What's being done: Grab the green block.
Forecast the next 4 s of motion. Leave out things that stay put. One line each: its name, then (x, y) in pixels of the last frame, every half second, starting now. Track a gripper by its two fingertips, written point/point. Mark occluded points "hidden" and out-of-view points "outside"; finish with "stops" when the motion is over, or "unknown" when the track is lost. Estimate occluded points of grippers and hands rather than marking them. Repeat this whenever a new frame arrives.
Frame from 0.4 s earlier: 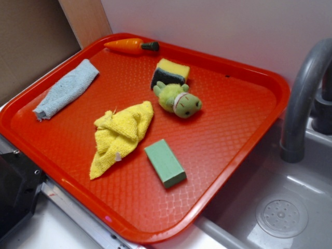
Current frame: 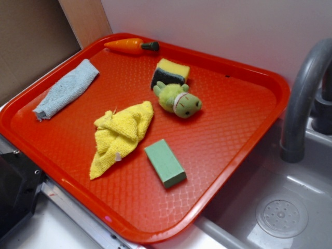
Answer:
green block: (165, 163) (165, 163) (165, 163) (165, 163) (165, 163) (175, 161) (178, 161) (133, 103) (106, 67)
robot's right gripper: outside (40, 6)/(43, 35) (127, 42)/(108, 78) (166, 105)/(126, 134) (186, 134)/(148, 160) (200, 149)/(163, 174) (194, 153)/(166, 173) (151, 94)/(134, 118) (73, 32)/(73, 58)

